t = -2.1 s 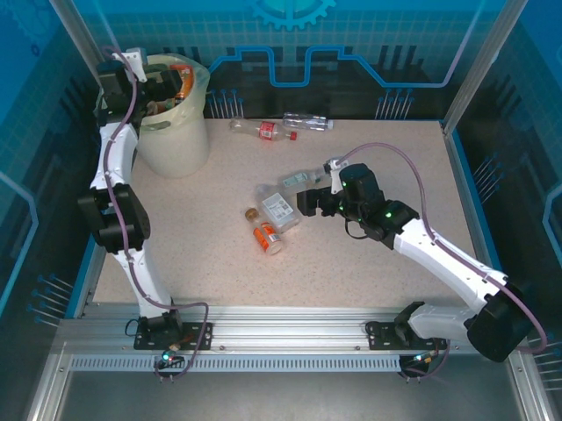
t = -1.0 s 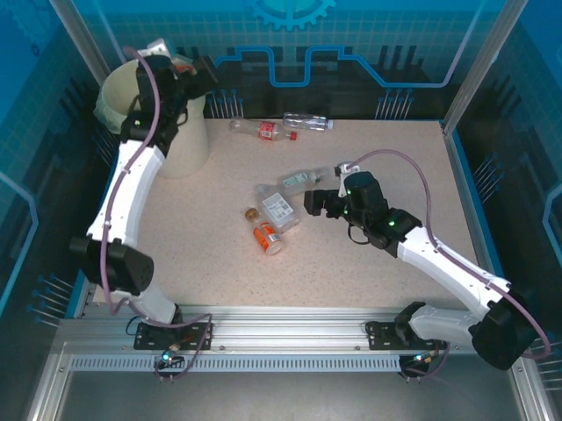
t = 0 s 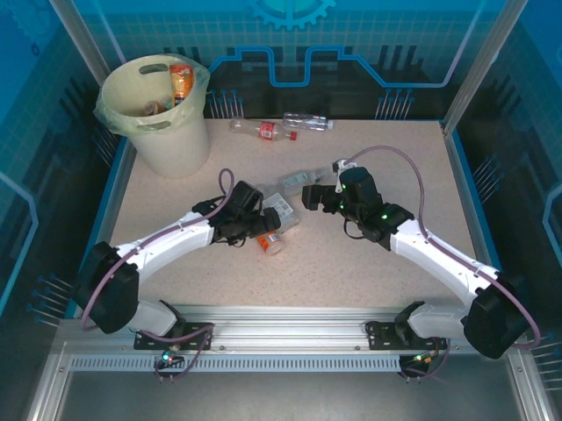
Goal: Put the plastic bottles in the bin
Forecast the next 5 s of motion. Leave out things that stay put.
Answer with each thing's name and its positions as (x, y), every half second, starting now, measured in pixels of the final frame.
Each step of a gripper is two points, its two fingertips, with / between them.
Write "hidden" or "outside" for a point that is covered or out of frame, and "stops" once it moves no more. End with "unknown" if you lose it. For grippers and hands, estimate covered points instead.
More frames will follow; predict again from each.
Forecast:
orange-label bottle with orange cap: (264, 232) (262, 235) (261, 221) (261, 202) (260, 184) (251, 144) (194, 86) (143, 58) (126, 54) (139, 73) (160, 94)
robot's left gripper: (244, 233)/(273, 223) (249, 245)/(272, 237) (246, 247)/(265, 243) (246, 232)/(262, 228) (254, 205)/(270, 203) (258, 156)/(275, 154) (199, 105)/(215, 97) (153, 76)/(164, 63) (137, 69)/(145, 53) (142, 83)/(147, 65) (148, 81)/(155, 58)
robot's right gripper: (308, 190)/(338, 189) (308, 190)/(338, 190) (308, 190)/(338, 190) (310, 183)/(340, 182) (308, 187)/(338, 188) (304, 179)/(333, 179) (305, 176)/(334, 176) (317, 170)/(348, 172) (323, 171)/(353, 174) (330, 177)/(360, 182) (332, 177)/(362, 182)

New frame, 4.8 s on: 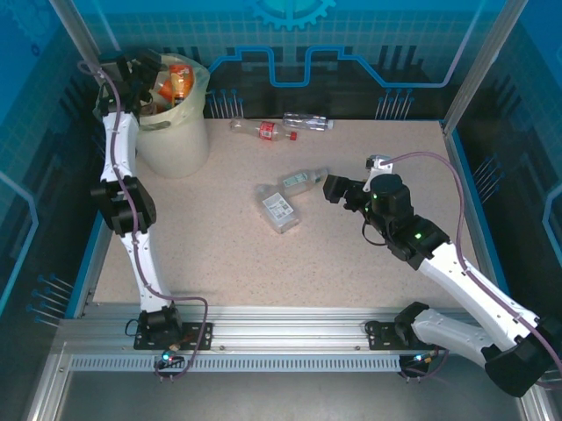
orange-label bottle with orange cap: (159, 85) (162, 107) hidden hidden hidden hidden hidden hidden hidden (163, 108) (163, 108)
square clear bottle with white label: (276, 207) (276, 207) (276, 207) (276, 207) (276, 207) (275, 206) (273, 205) (271, 203) (270, 203) (270, 203) (270, 195)
robot's left gripper: (148, 82)/(154, 59) (145, 78)/(156, 52) (153, 69)/(175, 45) (181, 95)/(209, 75) (172, 132)/(202, 114) (168, 137)/(200, 121) (166, 141)/(198, 126) (165, 141)/(198, 126) (165, 141)/(197, 126) (172, 142)/(203, 128) (227, 167)/(252, 155)
robot's right gripper: (332, 177)/(362, 182) (331, 179)/(362, 184) (329, 180)/(360, 185) (323, 191)/(353, 195) (308, 209)/(338, 210) (278, 224)/(306, 215) (270, 224)/(296, 211) (269, 221)/(295, 207) (272, 219)/(298, 203) (271, 226)/(296, 211) (273, 227)/(293, 215)

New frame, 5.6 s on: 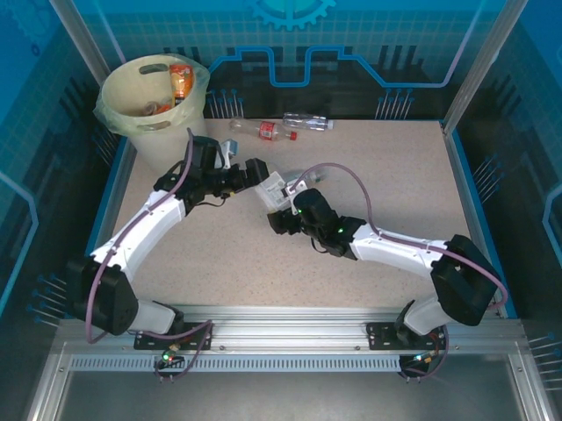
square clear bottle with white label: (270, 187) (267, 183) (263, 180) (241, 146) (219, 113) (172, 83) (141, 78) (129, 90) (127, 98) stops
robot's left gripper: (244, 184)/(267, 173) (261, 188)/(276, 179) (263, 181)/(274, 175) (249, 164)/(262, 159) (220, 120)/(234, 114) (146, 71)/(163, 62) (112, 62)/(134, 55) (79, 76)/(110, 67) (98, 65)/(134, 52) (181, 84)/(217, 77) (265, 142)/(293, 152)
robot's right gripper: (274, 213)/(296, 202) (266, 209)/(288, 200) (262, 210)/(286, 199) (270, 212)/(296, 192) (278, 202)/(307, 184) (284, 195)/(315, 180) (286, 193)/(317, 178) (287, 193)/(319, 179) (289, 191)/(321, 179) (308, 187)/(341, 184) (316, 185)/(349, 186)

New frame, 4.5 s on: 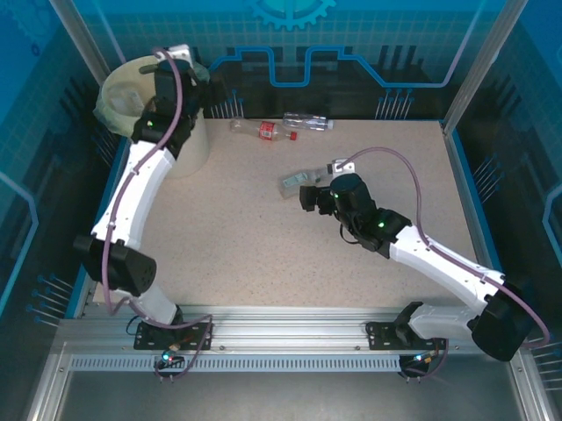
clear bottle with pale green label: (302, 181) (302, 181) (302, 181) (301, 181) (298, 182) (283, 175) (265, 164) (247, 153) (218, 124) (187, 90) (164, 68)
robot's left gripper: (179, 83)/(215, 76) (264, 141)/(292, 151) (286, 171)/(307, 188) (292, 173)/(308, 189) (292, 179)/(302, 190) (282, 187)/(293, 196) (255, 192)/(269, 197) (239, 162)/(255, 165) (227, 140)/(243, 140) (179, 98)/(195, 91) (162, 74)/(174, 61)
robot's right gripper: (308, 187)/(341, 184) (316, 185)/(349, 186) (320, 187)/(352, 187) (323, 187)/(355, 188) (323, 187)/(356, 188) (319, 188)/(352, 188) (309, 195)/(340, 193) (303, 193)/(334, 190) stops

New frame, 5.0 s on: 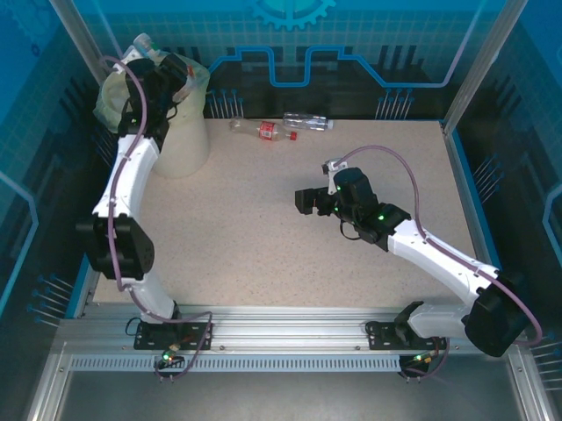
clear bottle with pale green label: (164, 68) (140, 67) (135, 76) (151, 91) (150, 94) stops
robot's left gripper: (162, 74)/(174, 61) (148, 75)/(156, 60) (128, 75)/(135, 50) (134, 75)/(142, 45) (173, 60)/(189, 35) (252, 87)/(282, 77) (271, 129)/(299, 119) (260, 137)/(286, 126) (254, 136)/(275, 121) (246, 128)/(265, 111) (247, 131)/(266, 113)
robot's right gripper: (300, 193)/(330, 188) (306, 189)/(337, 185) (308, 191)/(339, 186) (308, 192)/(339, 187) (311, 187)/(342, 187) (315, 170)/(343, 175) (318, 164)/(344, 172) (304, 151)/(325, 160) (287, 130)/(301, 141) (285, 126)/(297, 137) (280, 127)/(290, 136)

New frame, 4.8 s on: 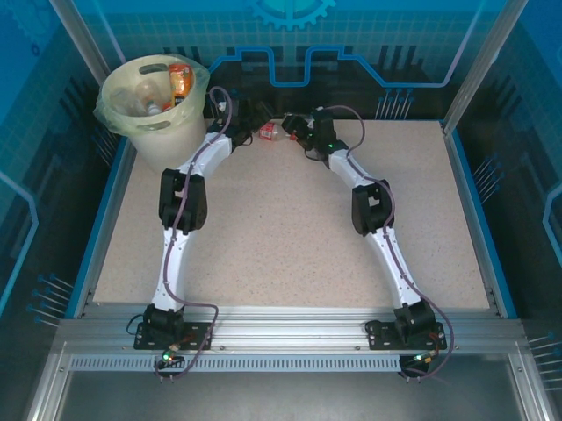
cola bottle with red label and cap: (262, 130) (255, 135) (247, 139) (244, 147) (247, 158) (250, 168) (258, 169) (250, 135) (201, 90) (158, 64) (146, 60)
robot's left gripper: (247, 130)/(266, 113) (244, 134)/(263, 117) (233, 153)/(254, 137) (230, 159)/(253, 149) (231, 165)/(248, 160) (238, 177)/(252, 174) (251, 192)/(266, 190) (252, 161)/(267, 159) (201, 114)/(216, 107) (153, 88)/(168, 78) (147, 84)/(162, 73)
robot's right gripper: (282, 124)/(294, 135) (278, 136)/(285, 141) (264, 152)/(269, 155) (267, 157)/(280, 159) (296, 171)/(322, 169) (316, 190)/(344, 187) (322, 196)/(350, 196) (324, 190)/(352, 190) (319, 182)/(346, 183) (318, 181)/(346, 181) (323, 179)/(351, 180)

